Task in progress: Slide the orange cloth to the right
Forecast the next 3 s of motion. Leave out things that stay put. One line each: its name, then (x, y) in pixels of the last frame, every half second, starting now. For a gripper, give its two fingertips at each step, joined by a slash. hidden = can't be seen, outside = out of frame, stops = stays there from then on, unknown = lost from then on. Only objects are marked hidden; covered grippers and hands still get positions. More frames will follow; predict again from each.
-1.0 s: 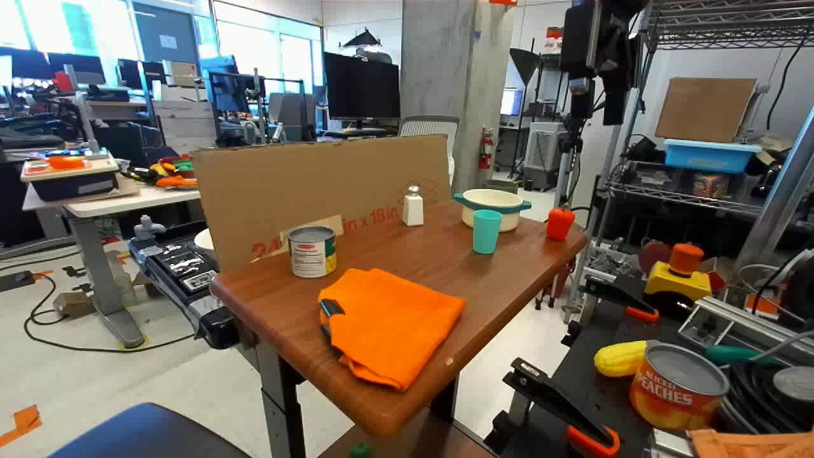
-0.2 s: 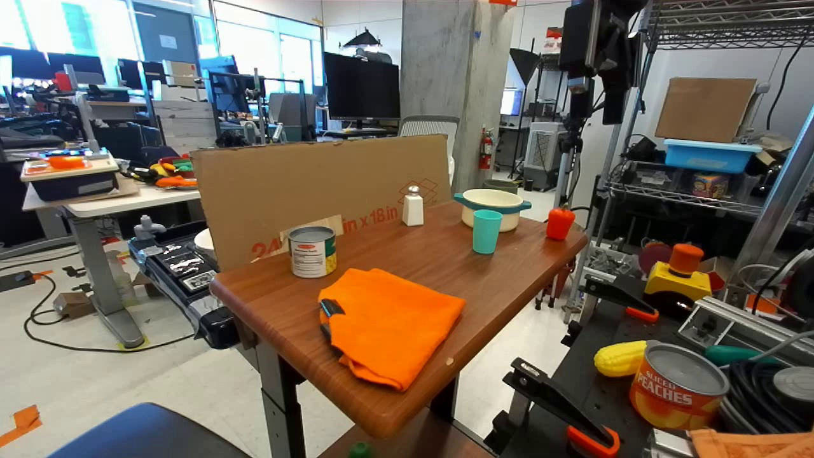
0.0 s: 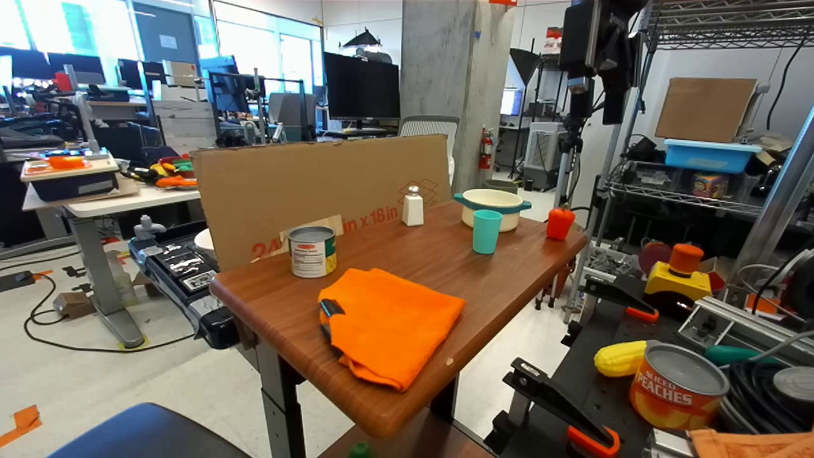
orange cloth: (390, 323) (390, 323) (390, 323) (390, 323) (390, 323) (414, 304) (437, 284)
gripper: (612, 124)/(583, 120) (602, 127)/(568, 124) (513, 162)/(458, 168) (466, 225)/(402, 243) (449, 282)/(385, 314) (433, 300)/(373, 333) (467, 275)/(416, 303)

